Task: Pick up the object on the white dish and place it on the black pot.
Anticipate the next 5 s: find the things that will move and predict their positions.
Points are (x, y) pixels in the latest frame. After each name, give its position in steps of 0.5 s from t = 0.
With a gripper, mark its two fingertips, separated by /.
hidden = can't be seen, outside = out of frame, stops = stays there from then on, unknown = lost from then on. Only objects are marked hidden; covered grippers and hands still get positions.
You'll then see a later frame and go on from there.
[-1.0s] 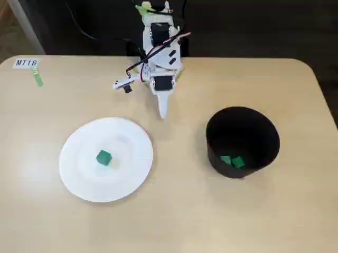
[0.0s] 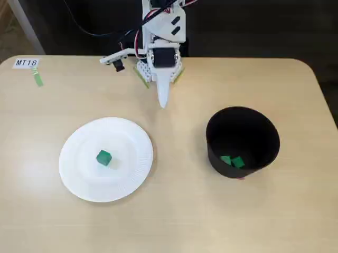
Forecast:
green cube: (104, 158) (104, 158) (104, 158) (104, 158) (104, 158) (102, 159) (99, 160) (147, 144) (221, 114) (248, 122) (240, 137)
gripper: (164, 107)/(164, 107) (125, 116)/(125, 116) (114, 127)/(112, 129) (114, 137)/(99, 157) (107, 144)/(93, 163) (109, 151)/(101, 163) (98, 157)/(93, 163) (163, 136)/(164, 140) (240, 98)/(247, 101) (246, 121)/(253, 126) (237, 133)/(243, 138)

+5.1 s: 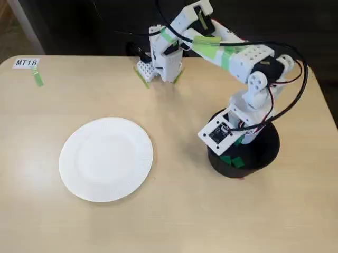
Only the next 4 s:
gripper: (236, 133)/(242, 139) (233, 135)/(239, 141) (241, 127)/(246, 132) (200, 50)/(200, 50) (162, 45)/(162, 45) (158, 101)/(158, 101) (158, 118)/(158, 118) (158, 121)/(158, 121) (159, 123)/(159, 123)

